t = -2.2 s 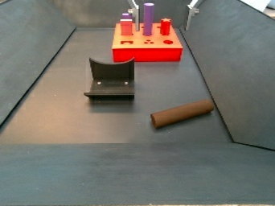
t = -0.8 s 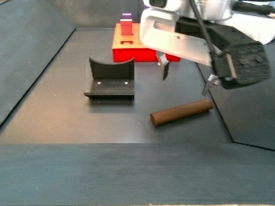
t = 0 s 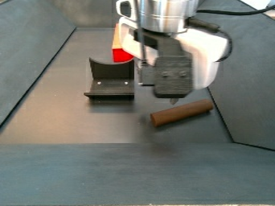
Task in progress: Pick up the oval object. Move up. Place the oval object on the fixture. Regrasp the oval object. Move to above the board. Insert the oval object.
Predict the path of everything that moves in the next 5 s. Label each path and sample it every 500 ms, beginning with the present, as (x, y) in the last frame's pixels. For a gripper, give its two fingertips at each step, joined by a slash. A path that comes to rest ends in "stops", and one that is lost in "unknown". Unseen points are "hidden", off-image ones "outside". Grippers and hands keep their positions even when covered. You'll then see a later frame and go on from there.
brown oval peg: (182, 113) (182, 113) hidden hidden hidden hidden hidden hidden hidden hidden (195, 46)
gripper: (144, 83)/(172, 100) (144, 90)/(170, 110) (147, 102)/(172, 124) (150, 107)/(173, 129) (151, 108)/(173, 131) (157, 113)/(166, 122) (157, 112)/(167, 122) (159, 107)/(170, 117) (160, 93)/(172, 104) (162, 75)/(175, 86) (167, 52)/(181, 62)

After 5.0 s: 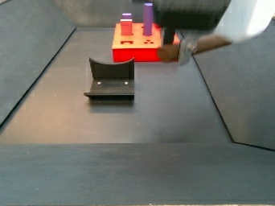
brown oval peg: (195, 46) (169, 28) (146, 12) (136, 7) (128, 10) (117, 12) (111, 20) (113, 41) hidden hidden (112, 66)
gripper: (167, 52)/(181, 62) (147, 33)/(163, 39) (129, 18)/(144, 22) (127, 17)/(143, 18) (119, 24)/(136, 24) (109, 27)/(127, 26) (101, 30)/(119, 30) (105, 58)/(120, 58) (105, 78)/(119, 78) (96, 84)/(126, 84) (91, 67)/(124, 67)

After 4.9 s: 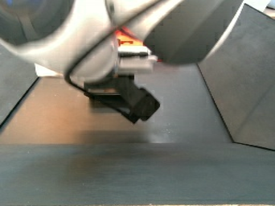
gripper: (92, 72)/(125, 71) (89, 51)/(125, 50) (109, 52)/(144, 52) (129, 52)/(164, 52) (140, 48)/(170, 53) (142, 43)/(168, 49) (144, 46)/(164, 50) (145, 49)/(160, 48) (150, 51)/(156, 42) (154, 53)/(154, 41) (154, 53)/(156, 41)

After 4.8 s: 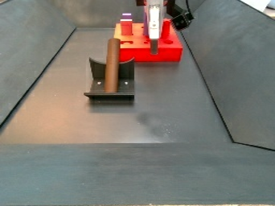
brown oval peg: (112, 66) (112, 66) (112, 66) (112, 66) (111, 63) (110, 60) (109, 50) (107, 29) (105, 17) hidden hidden
gripper: (154, 53)/(155, 41) (153, 53)/(156, 40) (141, 52)/(142, 40) (130, 52)/(129, 40) (121, 53)/(118, 40) (114, 51)/(111, 43) (111, 37)/(107, 29) (109, 12)/(104, 0) outside outside outside

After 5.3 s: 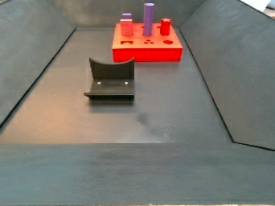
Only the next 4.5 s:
brown oval peg: hidden hidden hidden hidden hidden (148, 1) (148, 5) (148, 7) (146, 10) (144, 14)
gripper: outside outside outside outside outside outside outside outside outside outside/(143, 2)

